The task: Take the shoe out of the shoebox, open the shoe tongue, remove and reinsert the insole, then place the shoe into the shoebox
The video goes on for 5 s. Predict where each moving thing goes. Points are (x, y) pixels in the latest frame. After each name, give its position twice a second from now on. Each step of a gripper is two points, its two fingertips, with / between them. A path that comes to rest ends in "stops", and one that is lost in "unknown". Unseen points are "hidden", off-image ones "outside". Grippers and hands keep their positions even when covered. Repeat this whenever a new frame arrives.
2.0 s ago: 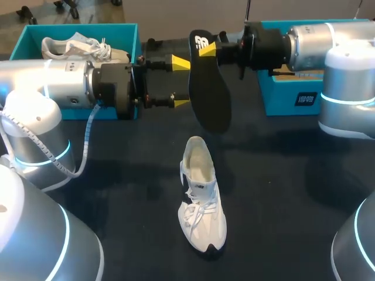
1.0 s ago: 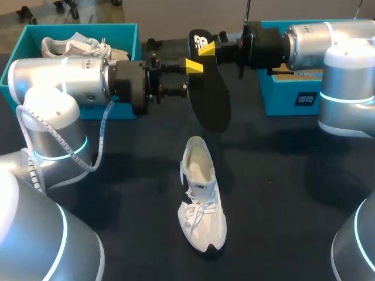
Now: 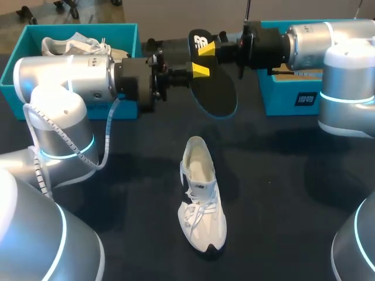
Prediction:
black and blue insole: (211, 76) (210, 78) (188, 83) (178, 83) (172, 78) (169, 76) (168, 77) (168, 77) (171, 93) (177, 101) (180, 101)
robot's left gripper: (209, 74)/(209, 76) (207, 73)/(207, 75) (183, 79)/(183, 81) (174, 82)/(174, 84) (171, 82)/(171, 85) (166, 76)/(166, 78) (165, 73)/(164, 73) (167, 74)/(167, 74) (171, 87)/(171, 86) (176, 91)/(176, 90) (180, 89)/(180, 87)
robot's right gripper: (198, 54)/(198, 55) (199, 49)/(199, 59) (211, 45)/(210, 74) (219, 49)/(218, 78) (219, 49)/(218, 78) (219, 49)/(218, 78) (219, 49)/(218, 78) (219, 49)/(218, 78) (219, 49)/(218, 78) (219, 49)/(218, 78) (219, 54)/(224, 81)

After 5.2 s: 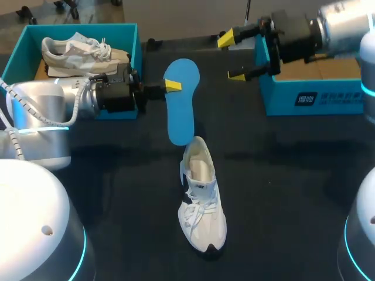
black and blue insole: (181, 101) (181, 101) (181, 101) (181, 101) (181, 101) (181, 101) (181, 101) (181, 101) (181, 101) (181, 101) (173, 93)
robot's right gripper: (218, 47)/(228, 74) (202, 28)/(225, 55) (182, 30)/(216, 49) (161, 41)/(201, 52) (149, 51)/(190, 56) (148, 43)/(189, 51) (164, 36)/(201, 53) (179, 39)/(210, 62) (193, 45)/(215, 74) (199, 55)/(212, 87) (206, 56)/(210, 88)

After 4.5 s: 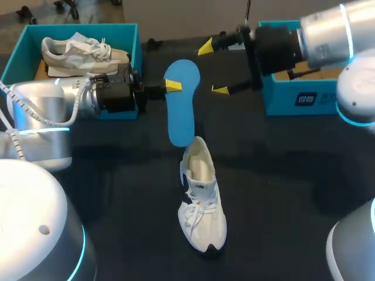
black and blue insole: (181, 101) (173, 93) (168, 84) (168, 73) (165, 70) (161, 68) (158, 66) (158, 71) (160, 77) (165, 80) (167, 78)
robot's left gripper: (181, 88)/(181, 87) (175, 84)/(175, 83) (167, 78)/(167, 78) (168, 76)/(168, 77) (160, 72)/(159, 74) (161, 71)/(161, 73) (158, 71)/(158, 73) (160, 77)/(160, 79) (158, 74)/(158, 76) (164, 77)/(164, 78) (166, 73)/(166, 75)
robot's right gripper: (199, 55)/(212, 87) (206, 56)/(210, 88) (210, 56)/(211, 88) (210, 55)/(212, 88) (210, 56)/(212, 88) (210, 55)/(212, 88) (210, 56)/(212, 88) (210, 55)/(212, 88) (210, 55)/(212, 88) (206, 61)/(209, 91) (195, 67)/(200, 93)

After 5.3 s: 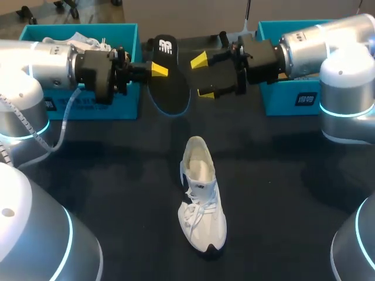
black and blue insole: (168, 77) (172, 77) (177, 76) (180, 76) (180, 76) (180, 76) (181, 78) (185, 79) (189, 82) (194, 83) (199, 83)
robot's left gripper: (167, 74)/(167, 76) (175, 74)/(175, 76) (177, 73)/(177, 75) (178, 73)/(178, 74) (178, 73)/(178, 74) (178, 73)/(178, 74) (178, 73)/(178, 75) (164, 68)/(161, 92) (159, 70)/(150, 100) (153, 80)/(143, 114) (153, 82)/(141, 116)
robot's right gripper: (191, 68)/(198, 92) (183, 75)/(191, 96) (181, 79)/(185, 89) (180, 79)/(183, 88) (181, 82)/(184, 90) (180, 82)/(182, 88) (181, 85)/(181, 86) (187, 86)/(187, 87) (190, 86)/(190, 87) (198, 94)/(199, 94) (200, 96)/(201, 96)

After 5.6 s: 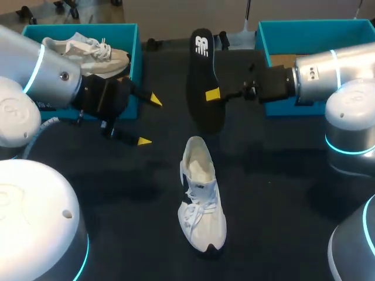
black and blue insole: (205, 83) (207, 84) (204, 89) (202, 95) (201, 98) (201, 100) (192, 102) (192, 107) (195, 109) (195, 111) (194, 114)
robot's left gripper: (158, 108)/(150, 140) (157, 118)/(151, 148) (161, 124)/(159, 154) (166, 134)/(164, 162) (170, 140)/(170, 166) (173, 149)/(171, 175) (174, 154)/(172, 179) stops
robot's right gripper: (206, 98)/(207, 98) (208, 99)/(208, 99) (205, 104)/(205, 104) (202, 112)/(202, 112) (201, 115)/(202, 115) (201, 118)/(201, 118) (192, 120)/(192, 120) (191, 126)/(191, 125) (195, 127)/(195, 127) (196, 130)/(196, 130) (193, 133)/(193, 133)

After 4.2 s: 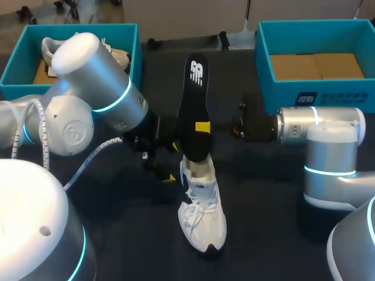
black and blue insole: (196, 109) (194, 112) (193, 115) (193, 119) (194, 123) (195, 129) (195, 139) (196, 146) (195, 144) (196, 146) (196, 154)
robot's right gripper: (195, 127)/(195, 127) (195, 131)/(195, 130) (193, 133)/(193, 133) (194, 136)/(194, 136) (196, 139)/(196, 139) (196, 147)/(196, 147) (197, 160)/(197, 159) (197, 165)/(197, 165) (194, 164)/(193, 160) (188, 154)/(188, 150) (188, 149)/(188, 148)

